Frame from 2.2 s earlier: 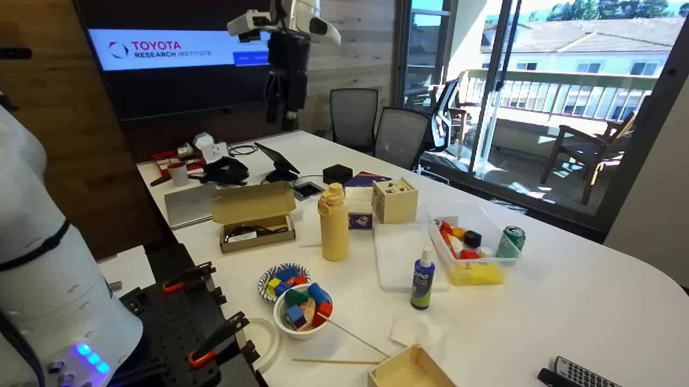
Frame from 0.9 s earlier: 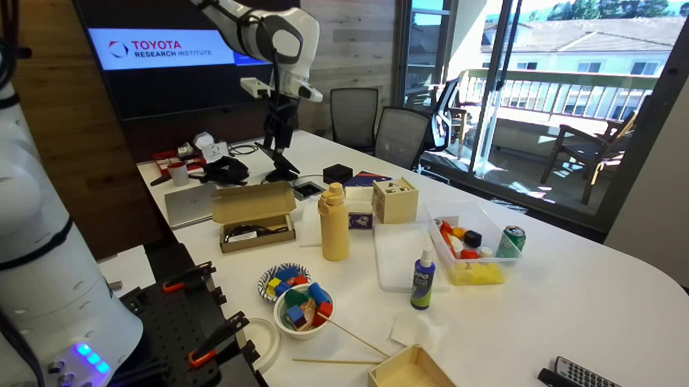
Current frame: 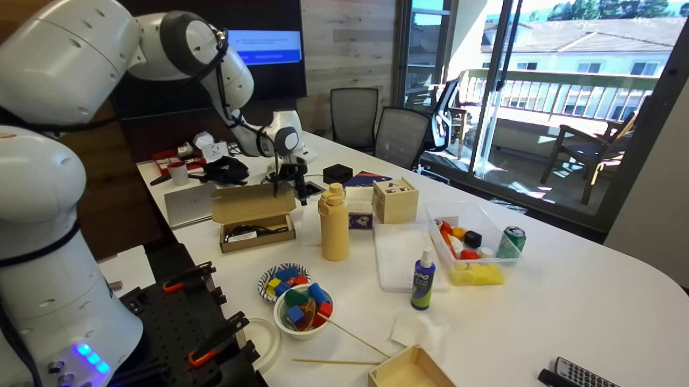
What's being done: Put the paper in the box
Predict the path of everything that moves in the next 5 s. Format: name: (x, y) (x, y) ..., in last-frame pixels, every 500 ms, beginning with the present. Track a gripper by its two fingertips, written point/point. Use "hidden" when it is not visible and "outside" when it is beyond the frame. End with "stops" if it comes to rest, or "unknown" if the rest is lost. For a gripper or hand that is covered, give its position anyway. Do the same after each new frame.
gripper: (305, 204)/(303, 193) (311, 207)/(312, 198) (314, 223)/(317, 214) (314, 236)/(317, 226) (314, 234)/(316, 227) (312, 231)/(314, 225) (304, 217)/(307, 207) (311, 220)/(312, 211) (311, 231)/(310, 223) (308, 225)/(307, 220) (310, 216)/(307, 207)

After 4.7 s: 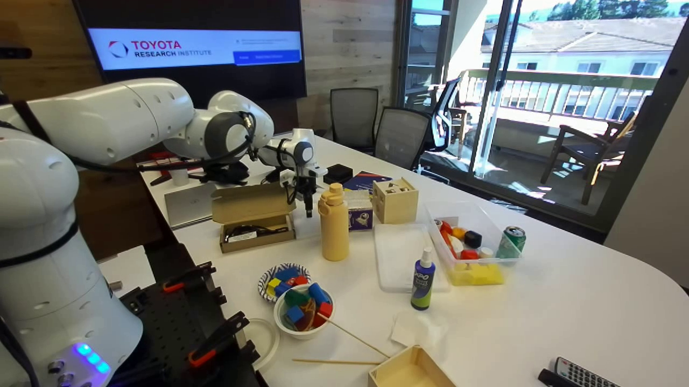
gripper: (310, 216)/(308, 209) (309, 219)/(306, 211) (307, 219)/(306, 216) (306, 219)/(306, 218) (308, 215)/(306, 210) (310, 212)/(312, 204) (311, 217)/(320, 209) (308, 222)/(321, 215) (308, 225)/(321, 218) (310, 224)/(318, 220) (311, 223)/(313, 222)

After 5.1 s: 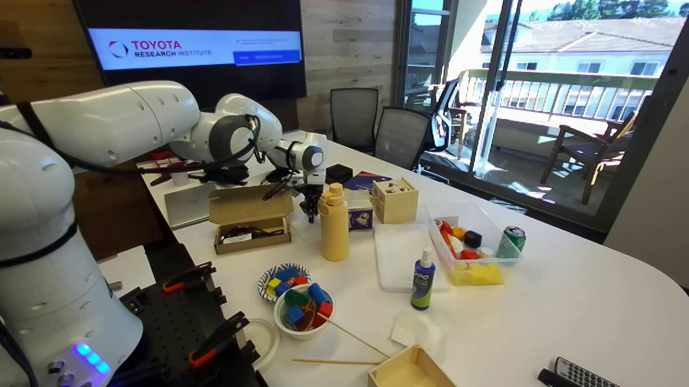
white sheet of paper: (309, 219) (313, 202) (314, 175) (292, 165) (270, 174) (259, 190) (256, 199) (254, 208) (253, 214) (253, 219) (254, 226)
gripper: (312, 221)/(313, 221) (319, 199)/(320, 198) (320, 174)/(321, 173) (300, 158)/(301, 158) (278, 170)/(278, 170) (267, 189)/(267, 189) (253, 201)/(254, 201) (256, 208)/(256, 209) (267, 205)/(267, 205) (263, 204)/(263, 205) (260, 200)/(260, 203)

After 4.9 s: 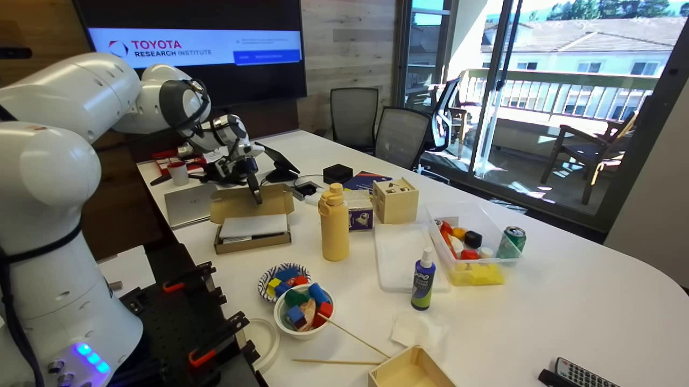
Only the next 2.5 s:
gripper: (260, 200)/(260, 203) (270, 201)/(268, 199) (271, 211)/(270, 205) (263, 214)/(263, 207) (259, 220)/(259, 211) (257, 220)/(258, 211)

